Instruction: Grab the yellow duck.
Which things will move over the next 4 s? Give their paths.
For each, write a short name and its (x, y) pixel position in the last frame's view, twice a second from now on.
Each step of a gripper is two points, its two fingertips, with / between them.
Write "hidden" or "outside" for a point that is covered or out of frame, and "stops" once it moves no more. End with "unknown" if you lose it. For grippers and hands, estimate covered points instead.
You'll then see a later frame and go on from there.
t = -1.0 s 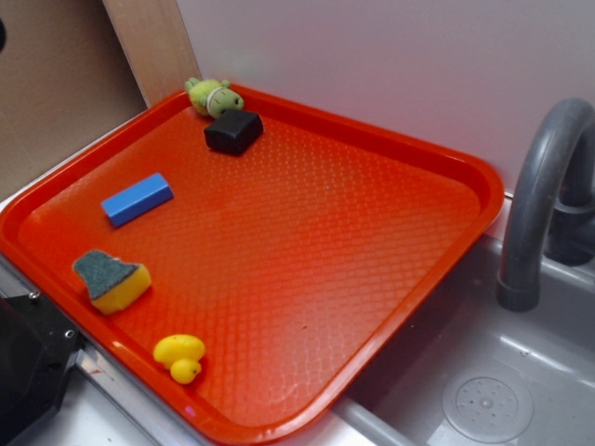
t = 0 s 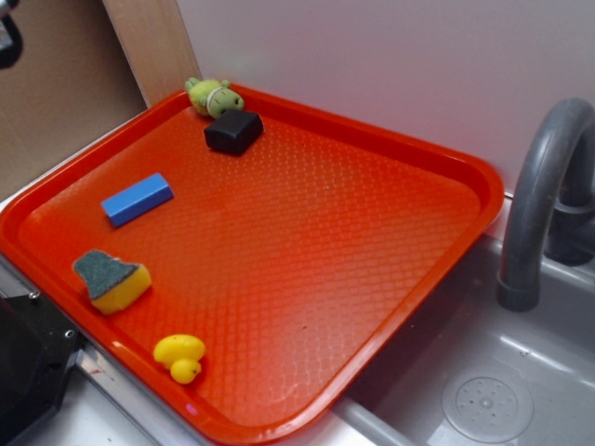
yellow rubber duck: (179, 358) (179, 358) (179, 358) (179, 358) (179, 358) (170, 359) (152, 347) (140, 252) (128, 157)
robot's right gripper: outside (18, 46)/(38, 76) (39, 111)/(52, 155) (82, 186)/(98, 240) (142, 274)/(162, 345) (164, 327)/(185, 403) (155, 342)/(169, 391) (131, 291)/(142, 319) (144, 141)/(160, 152)

